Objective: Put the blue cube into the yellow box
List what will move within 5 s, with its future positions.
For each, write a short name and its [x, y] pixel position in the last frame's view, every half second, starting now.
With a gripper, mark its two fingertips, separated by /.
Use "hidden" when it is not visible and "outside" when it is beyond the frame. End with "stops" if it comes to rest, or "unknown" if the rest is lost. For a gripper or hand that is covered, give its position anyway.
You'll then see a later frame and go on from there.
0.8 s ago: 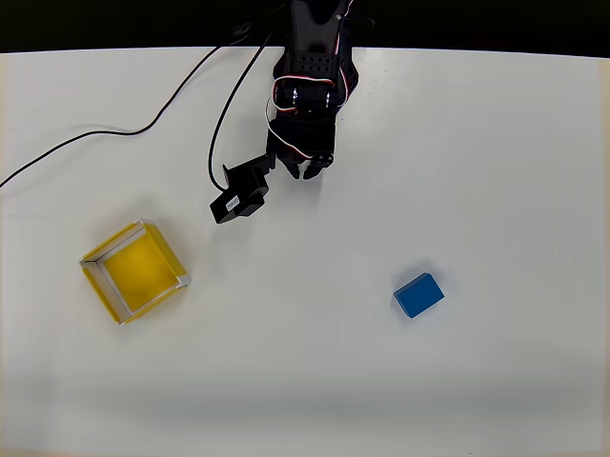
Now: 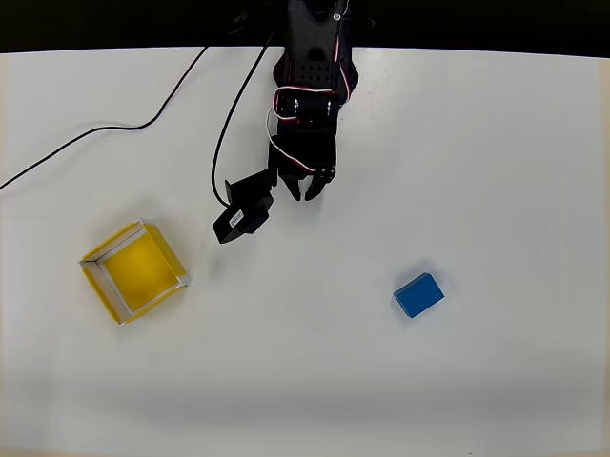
blue cube: [418, 295] [418, 295] [418, 295] [418, 295] [418, 295] [418, 295] [419, 296] [419, 297] [419, 298] [415, 309] [408, 319]
gripper: [299, 200]/[300, 200] [316, 266]/[360, 266] [354, 292]/[425, 278] [364, 297]/[434, 280] [373, 309]/[442, 290] [384, 313]/[450, 293] [396, 317]/[460, 294] [400, 315]/[455, 293] [405, 318]/[448, 298] [399, 327]/[437, 309] [382, 334]/[419, 318]

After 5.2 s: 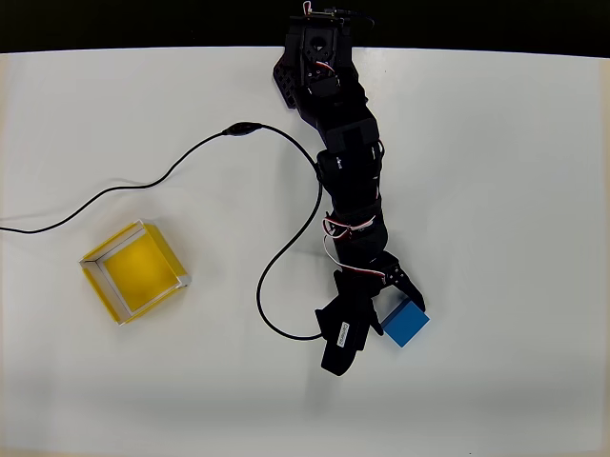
blue cube: [405, 322] [406, 326] [399, 335] [356, 347] [278, 343] [185, 310] [142, 288] [119, 273] [122, 270] stops
gripper: [382, 334]/[419, 318] [384, 335]/[418, 320] [375, 343]/[410, 330] [331, 351]/[368, 343] [257, 344]/[298, 347] [161, 301]/[200, 320] [110, 257]/[143, 285] [101, 259]/[132, 287] [111, 269]/[148, 301] [159, 290]/[193, 310] [280, 258]/[295, 259]

